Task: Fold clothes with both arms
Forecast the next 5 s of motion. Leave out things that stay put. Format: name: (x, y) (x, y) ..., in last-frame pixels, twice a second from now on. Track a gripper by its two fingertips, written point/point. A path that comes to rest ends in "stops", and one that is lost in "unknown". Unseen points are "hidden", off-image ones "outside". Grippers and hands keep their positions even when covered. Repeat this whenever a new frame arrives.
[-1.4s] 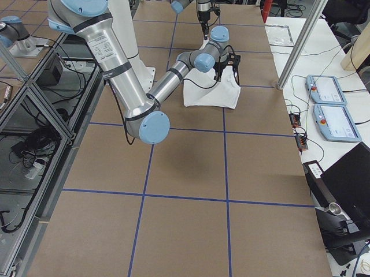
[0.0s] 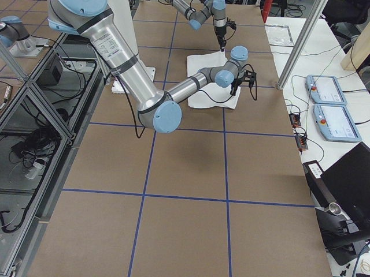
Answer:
white T-shirt: (213, 81) (213, 82) (213, 82) (213, 82) (213, 82) (213, 82) (212, 83) (211, 84) (209, 86) (201, 92) (190, 97)
robot's left gripper: (222, 51)/(222, 52) (223, 53)/(223, 53) (224, 50)/(226, 53) (223, 44)/(227, 49) (221, 40)/(225, 44) stops
robot's right gripper: (233, 95)/(233, 95) (230, 95)/(230, 96) (232, 92)/(230, 100) (220, 90)/(218, 102) (201, 95)/(199, 106) (196, 98)/(193, 109) (193, 99)/(191, 109) (190, 105)/(190, 106) (187, 105)/(187, 105) (173, 108)/(173, 108) (143, 106)/(143, 106)

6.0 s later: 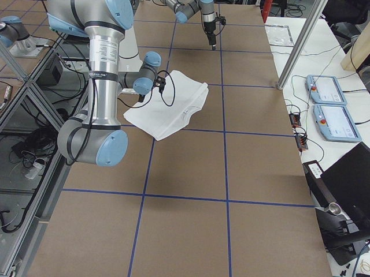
white T-shirt: (166, 105) (166, 105) (166, 105) (166, 105) (166, 105) (167, 105) (171, 102) (175, 98) (187, 92) (199, 89) (209, 87)
robot's left gripper: (211, 45)/(214, 50) (187, 61)/(190, 66) (174, 66)/(178, 72) (170, 69)/(173, 75) (170, 71)/(173, 75) (173, 72)/(174, 76) (175, 73)/(176, 73) (188, 69)/(189, 69) (207, 66)/(207, 66) (225, 69)/(225, 69) (237, 69)/(237, 69)
robot's right gripper: (142, 93)/(140, 102) (164, 81)/(161, 94) (172, 77)/(169, 90) (173, 77)/(170, 90) (174, 77)/(171, 90) (175, 77)/(172, 90) (177, 78)/(174, 91) (179, 78)/(175, 91) (182, 78)/(178, 91) stops

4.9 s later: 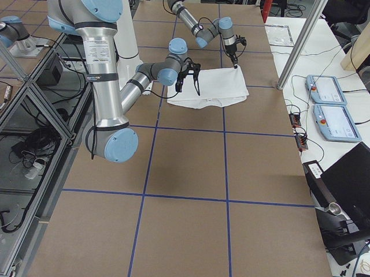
robot's left gripper: (235, 68)/(235, 68) (242, 69)/(242, 69) (246, 63)/(248, 65) (236, 54)/(239, 58) (224, 42)/(226, 47) (217, 40)/(218, 45) (215, 41)/(217, 45) stops
robot's right gripper: (184, 78)/(180, 91) (185, 78)/(182, 91) (191, 80)/(188, 93) (193, 80)/(192, 91) (193, 81)/(193, 91) (184, 84)/(184, 93) (177, 87)/(179, 95) (176, 89)/(178, 97) (175, 91)/(177, 98) (175, 92)/(177, 99) (177, 93)/(179, 100)

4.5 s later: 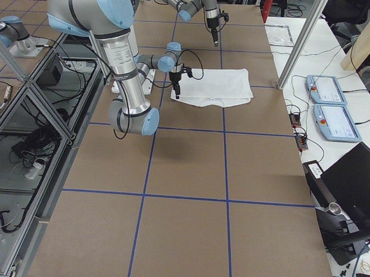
robot's right gripper: (175, 92)/(177, 99) (177, 93)/(179, 100) (178, 98)/(181, 105) (177, 98)/(180, 105) (182, 87)/(186, 95) (183, 88)/(187, 95) (182, 91)/(185, 98) (181, 93)/(184, 100) (180, 93)/(184, 100) (180, 94)/(184, 101) (183, 97)/(187, 104)

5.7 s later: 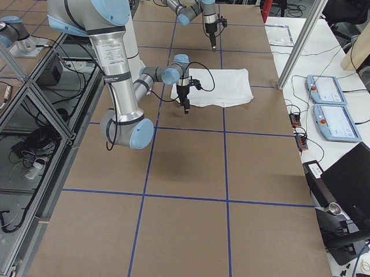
robot's left gripper: (213, 48)/(214, 52) (212, 48)/(213, 53) (212, 49)/(213, 53) (212, 49)/(213, 53) (212, 50)/(213, 55) (212, 51)/(213, 55) (212, 51)/(213, 55) (209, 52)/(211, 57) (196, 58)/(198, 62) (179, 63)/(182, 68) (177, 67)/(179, 72)
robot's right gripper: (182, 106)/(186, 113) (184, 93)/(188, 100) (180, 92)/(185, 99) (180, 93)/(185, 100) (181, 95)/(186, 103) (181, 100)/(186, 107) (181, 104)/(186, 111) (184, 94)/(188, 102) (185, 83)/(188, 93) (187, 82)/(190, 92) (188, 82)/(191, 92)

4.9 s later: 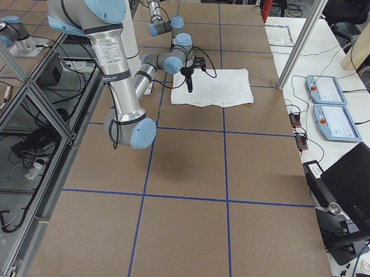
robot's right gripper: (188, 82)/(190, 92) (189, 82)/(191, 92) (189, 82)/(191, 92) (189, 82)/(191, 92) (189, 81)/(191, 92) (187, 81)/(187, 92) (182, 83)/(175, 92) (179, 88)/(170, 95) (178, 91)/(169, 97) stops

